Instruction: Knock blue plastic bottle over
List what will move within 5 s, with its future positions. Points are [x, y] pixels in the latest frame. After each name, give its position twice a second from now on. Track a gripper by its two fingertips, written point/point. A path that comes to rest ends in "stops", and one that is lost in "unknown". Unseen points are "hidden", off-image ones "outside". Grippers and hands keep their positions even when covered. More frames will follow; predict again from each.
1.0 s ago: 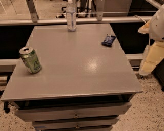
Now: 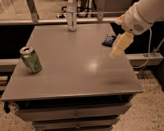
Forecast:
clear plastic bottle with blue label: [71, 16] [71, 16] [71, 16] [71, 16] [71, 16] [71, 16] [71, 16] [71, 16] [70, 16] [74, 16] [77, 15]
robot gripper: [113, 56]/[116, 22] [104, 49]/[109, 20] [95, 43]/[102, 17] [86, 36]/[95, 15] [77, 30]/[87, 14] [71, 28]/[80, 14] [68, 24]/[74, 14] [65, 21]/[69, 15] [66, 18]/[68, 14] [69, 18]/[71, 14] [73, 18]/[74, 14]

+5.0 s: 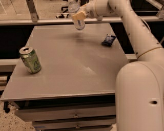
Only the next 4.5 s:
clear plastic bottle with blue label: [77, 15] [79, 16] [80, 21] [81, 31] [81, 39] [80, 42] [81, 43] [82, 47] [83, 54] [82, 50]
robot gripper: [73, 18]/[74, 14] [75, 20]/[76, 14] [78, 26]/[78, 18] [80, 36]/[79, 27] [81, 43]/[79, 35] [80, 46]/[78, 38] [80, 47]/[79, 38] [84, 48]/[80, 36] [89, 50]/[82, 32] [98, 48]/[95, 27]

